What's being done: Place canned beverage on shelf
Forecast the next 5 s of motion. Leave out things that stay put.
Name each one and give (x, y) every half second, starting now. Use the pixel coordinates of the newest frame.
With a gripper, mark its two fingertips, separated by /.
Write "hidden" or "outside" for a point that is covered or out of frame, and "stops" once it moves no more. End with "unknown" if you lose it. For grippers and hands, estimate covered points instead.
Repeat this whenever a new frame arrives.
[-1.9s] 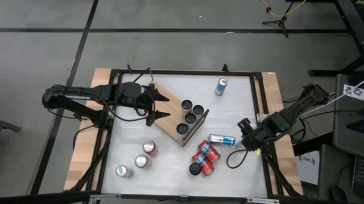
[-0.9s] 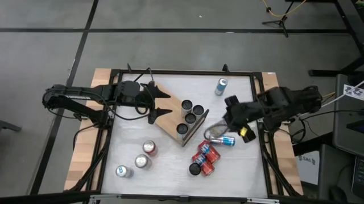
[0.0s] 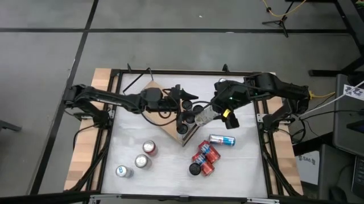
silver can with black top: (207, 115) (207, 118) (202, 120) (198, 121) (197, 121) (197, 121) (197, 121) (199, 117) (181, 107) (163, 96) (166, 104)
robot's left gripper: (198, 98)/(200, 111) (204, 108)/(203, 122) (205, 117)/(203, 130) (205, 118)/(202, 131) (204, 120)/(202, 130) (204, 119)/(203, 128) (204, 118)/(203, 128) (204, 115)/(202, 125) (186, 94)/(187, 105) (167, 91)/(170, 102) (167, 99)/(170, 108)
robot's right gripper: (214, 117)/(211, 106) (213, 120)/(211, 109) (206, 125)/(204, 114) (201, 125)/(199, 114) (202, 126)/(199, 115) (202, 127)/(199, 115) (203, 127)/(201, 113) (214, 113)/(212, 97) (222, 110)/(221, 94) (221, 113)/(222, 99) (221, 109)/(223, 96)

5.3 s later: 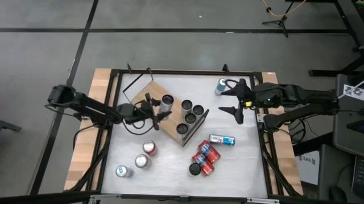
silver can with black top: (166, 107) (171, 110) stops
robot's left gripper: (168, 102)/(171, 111) (173, 106)/(176, 114) (174, 105)/(177, 112) (175, 105)/(178, 114) (175, 105)/(178, 114) (175, 106)/(178, 116) stops

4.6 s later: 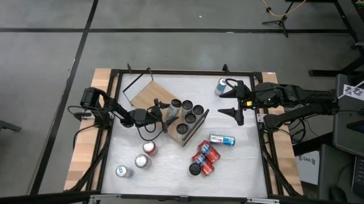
silver can with black top: (173, 110) (173, 110) (173, 110) (172, 110) (171, 104) (171, 101) (172, 102) (170, 104) stops
robot's left gripper: (175, 105)/(179, 117) (175, 106)/(179, 117) (175, 106)/(178, 117) (175, 106)/(178, 114) (172, 100)/(176, 107) (172, 95)/(177, 103) (173, 97)/(177, 105) stops

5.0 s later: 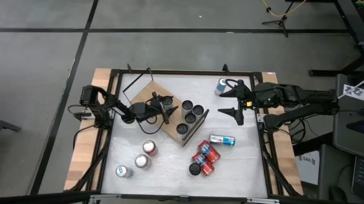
robot's left gripper: (173, 97)/(178, 106) (172, 95)/(176, 104) (168, 89)/(172, 98) (183, 92)/(186, 103) (182, 93)/(185, 104) (164, 96)/(169, 107) (163, 95)/(169, 105) (167, 93)/(173, 102) (166, 94)/(173, 102) (166, 95)/(173, 104) (168, 98)/(172, 104)
robot's right gripper: (218, 110)/(219, 96) (218, 110)/(219, 97) (218, 110)/(219, 97) (218, 110)/(219, 97) (217, 111)/(218, 98) (213, 112)/(215, 99) (212, 104)/(216, 91) (212, 100)/(217, 87) stops

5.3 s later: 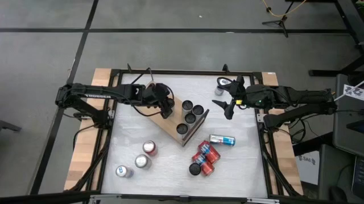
robot's left gripper: (168, 99)/(172, 105) (168, 98)/(172, 103) (168, 97)/(172, 102) (168, 96)/(172, 102) (168, 96)/(172, 102) (167, 94)/(173, 103) (171, 91)/(177, 102) (171, 93)/(177, 104) (169, 94)/(175, 105) (166, 96)/(173, 106) (167, 97)/(172, 105)

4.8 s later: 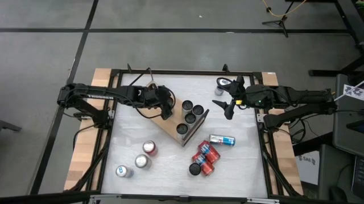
silver can with black top: (169, 107) (169, 107) (169, 114) (171, 115) (172, 114) stops
robot's left gripper: (167, 96)/(173, 106) (168, 99)/(172, 106) (171, 107)/(171, 116) (174, 109)/(172, 118) (175, 108)/(173, 117) (174, 104)/(174, 113) (174, 102)/(174, 114) (175, 100)/(175, 112) (174, 95)/(175, 108) (173, 97)/(176, 109) (171, 98)/(177, 108)

